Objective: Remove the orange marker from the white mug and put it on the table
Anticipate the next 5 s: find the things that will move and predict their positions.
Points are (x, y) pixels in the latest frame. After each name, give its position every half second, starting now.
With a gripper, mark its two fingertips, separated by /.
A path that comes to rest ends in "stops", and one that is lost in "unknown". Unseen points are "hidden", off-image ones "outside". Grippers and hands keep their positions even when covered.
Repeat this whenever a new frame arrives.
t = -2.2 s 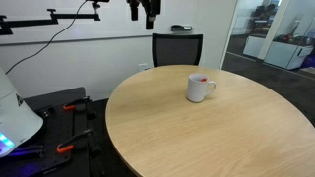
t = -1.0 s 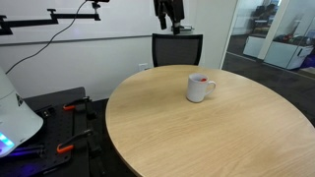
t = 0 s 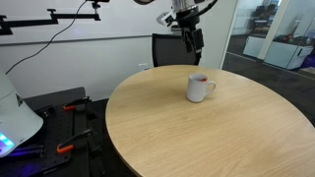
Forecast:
gripper: (199, 58)/(190, 52) (198, 60)/(190, 55) (197, 67)/(189, 60) (194, 73)/(189, 68) (196, 75)/(192, 71) (199, 77)/(196, 73) (202, 79)/(199, 75) (204, 81)/(201, 77) (206, 82)/(202, 78) stops

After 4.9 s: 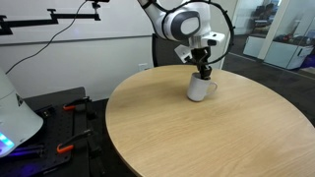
orange marker: (199, 88) (197, 87) (196, 86) (193, 81) (192, 69) (192, 53) (175, 51) (157, 49) (148, 56) (147, 67) (145, 77)
white mug: (200, 87) (198, 87) (197, 87) (195, 87) stops
gripper: (206, 81)/(204, 80) (204, 80)/(202, 78) (202, 79)/(201, 78) (200, 73)/(198, 72) (200, 60)/(198, 59) (198, 42)/(196, 42) (180, 35)/(178, 34) (162, 39)/(160, 39) (154, 52)/(152, 51) (152, 65)/(151, 64) (152, 74)/(151, 72)

